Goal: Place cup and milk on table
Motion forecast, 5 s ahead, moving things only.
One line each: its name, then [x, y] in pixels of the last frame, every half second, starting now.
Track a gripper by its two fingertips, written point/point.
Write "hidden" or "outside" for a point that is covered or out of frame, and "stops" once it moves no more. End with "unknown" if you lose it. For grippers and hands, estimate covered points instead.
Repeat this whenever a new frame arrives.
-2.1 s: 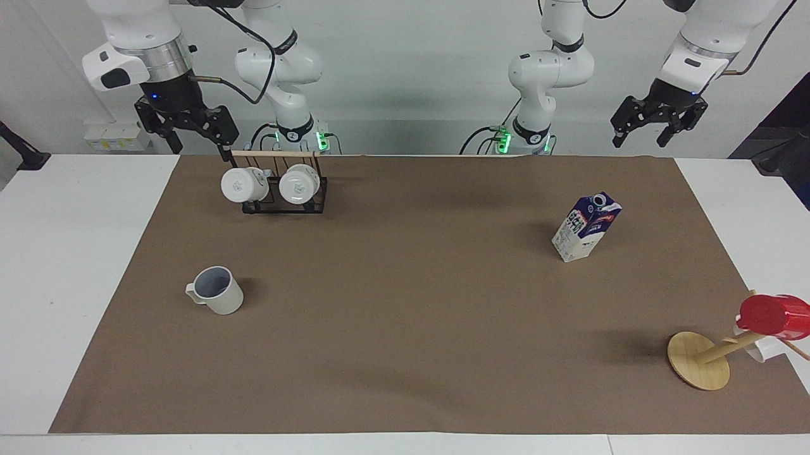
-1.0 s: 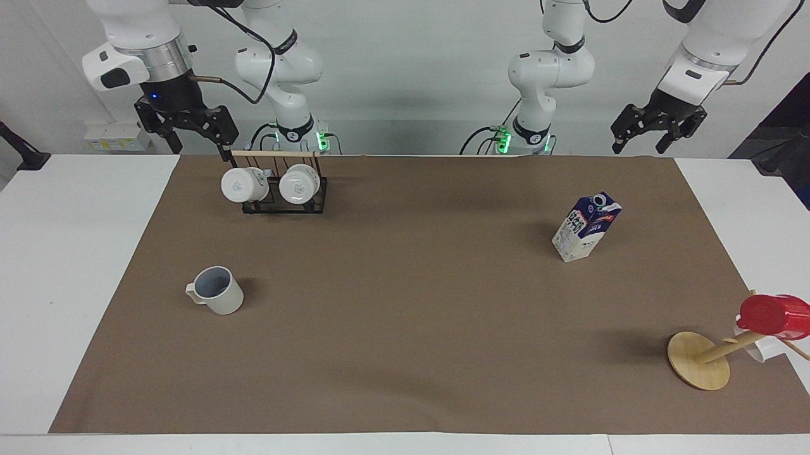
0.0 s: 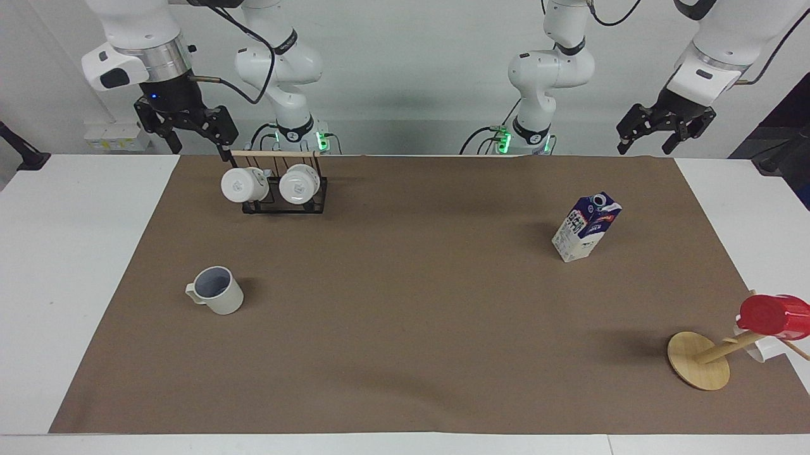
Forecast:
robot's right gripper: [179, 151]/[225, 158] [179, 151]/[225, 158] [179, 151]/[225, 158] [178, 151]/[224, 158] [178, 151]/[224, 158] [177, 151]/[223, 158] [177, 151]/[222, 158] [166, 161]/[212, 169] [158, 212]/[203, 219] [184, 266]/[225, 271] [206, 280]/[243, 285]

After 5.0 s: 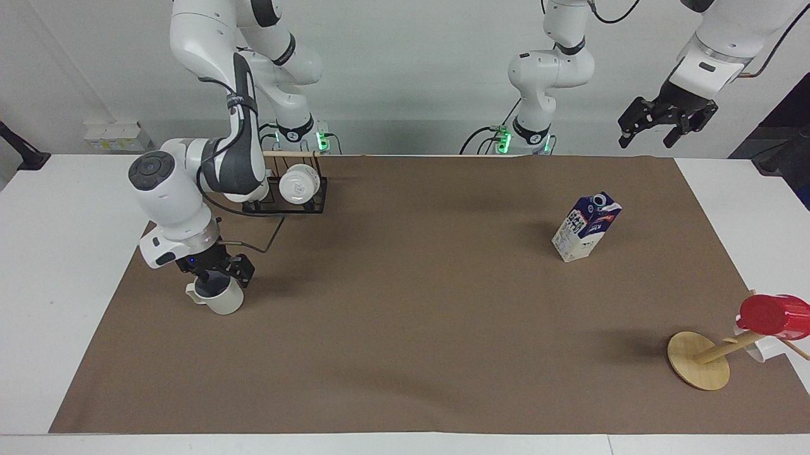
white mug with dark interior: [218, 289] [218, 289] [219, 289] [219, 288] [238, 270] [295, 253] [340, 243] [374, 244] [411, 254] [421, 259] [423, 262]
robot's left gripper: [625, 145]/[666, 144] [625, 145]/[666, 144] [625, 144]/[666, 144] [625, 144]/[666, 144] [625, 144]/[666, 144] [624, 144]/[665, 144] [622, 144]/[664, 144] [622, 144]/[664, 144] [610, 151]/[650, 150] [591, 171]/[629, 170] [584, 195]/[619, 194]
robot's right gripper: [207, 281]/[244, 285] [215, 284]/[251, 288] [230, 292]/[243, 294] [234, 291]/[236, 291] [253, 270]/[255, 271] [317, 254]/[319, 254] [358, 240]/[360, 240] [401, 248]/[402, 248] [430, 260]/[432, 260] [438, 265]/[439, 266] [435, 267]/[439, 269]

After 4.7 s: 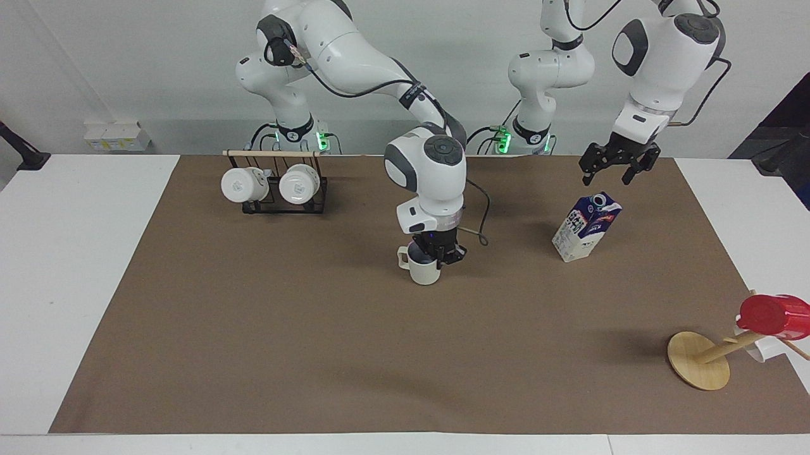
blue and white milk carton: [586, 227] [586, 227] [586, 227] [586, 227] [567, 234] [519, 245] [495, 252] [493, 255] stops
robot's left gripper: [588, 183]/[624, 182] [580, 203]/[615, 201] [582, 207]/[614, 206] [587, 213]/[608, 213] [575, 219]/[592, 218] [506, 230]/[524, 229] [490, 241]/[509, 241] [491, 242]/[509, 241] [485, 241]/[504, 240] [477, 237]/[515, 236] [512, 204]/[553, 203]
robot's right gripper: [437, 267]/[438, 268] [429, 263]/[446, 271] [409, 251]/[442, 267] [309, 231]/[345, 246] [210, 210]/[251, 221] [185, 173]/[228, 182] [189, 161]/[233, 169] stops

